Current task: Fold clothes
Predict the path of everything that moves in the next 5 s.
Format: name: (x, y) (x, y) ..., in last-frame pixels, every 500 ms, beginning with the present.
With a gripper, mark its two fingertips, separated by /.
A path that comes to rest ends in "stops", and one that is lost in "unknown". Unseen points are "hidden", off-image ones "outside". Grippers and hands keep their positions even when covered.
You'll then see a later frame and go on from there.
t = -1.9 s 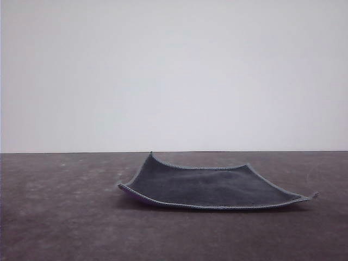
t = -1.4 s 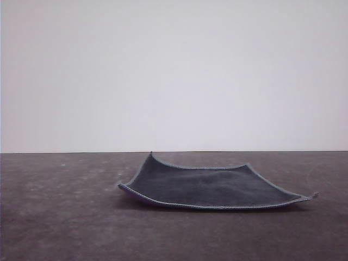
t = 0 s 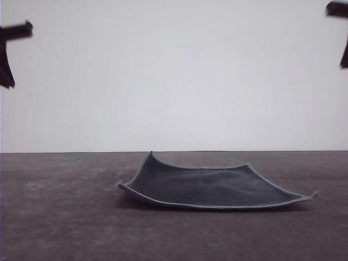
grey and purple cloth: (206, 187) (206, 187) (206, 187) (206, 187) (206, 187) (206, 187) (206, 187) (206, 187) (204, 184) (203, 177) (204, 174)
robot's left gripper: (8, 80)/(8, 80) (10, 100)/(19, 99) (43, 100)/(63, 90) (107, 140)/(124, 128) (142, 165)/(157, 155) (151, 170)/(166, 159) (153, 170)/(168, 159) (161, 162)/(161, 162) (154, 167)/(154, 167) (147, 155)/(147, 155) (145, 157)/(145, 157)
robot's right gripper: (344, 62)/(344, 62) (325, 83)/(334, 85) (295, 77)/(323, 89) (261, 114)/(283, 128) (241, 151)/(262, 166) (228, 154)/(247, 170) (226, 158)/(240, 169) (234, 164)/(234, 164) (237, 162)/(237, 162) (248, 151)/(248, 151) (261, 145)/(261, 145)

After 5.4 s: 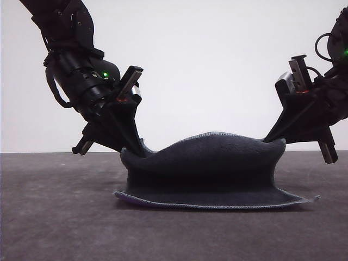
grey and purple cloth: (206, 172) (209, 180) (210, 190) (210, 191) (210, 191) (210, 191) (209, 191) (201, 189) (192, 187) (176, 183) (162, 178)
robot's left gripper: (144, 159)/(144, 159) (139, 164)/(152, 147) (136, 162)/(150, 143) (93, 103)/(109, 95) (22, 81)/(42, 75) outside outside/(2, 110) outside/(2, 110) stops
robot's right gripper: (266, 142)/(266, 143) (265, 129)/(274, 151) (269, 125)/(280, 151) (292, 53)/(303, 76) outside (320, 143)/(342, 160) (275, 174)/(292, 196) (272, 184)/(272, 184) (215, 159)/(215, 159) (163, 154)/(163, 154) (136, 147)/(137, 148)

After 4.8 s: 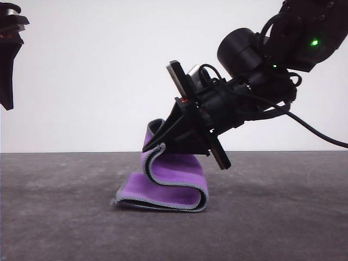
robot's left gripper: outside/(5, 109) outside/(5, 109) outside/(5, 109) outside/(6, 109) outside/(9, 107) (1, 109)/(2, 109) (3, 101)/(4, 101) outside outside outside outside
robot's right gripper: (142, 150)/(142, 150) (130, 137)/(141, 155) (152, 137)/(164, 154) (296, 93)/(312, 98) outside outside outside stops

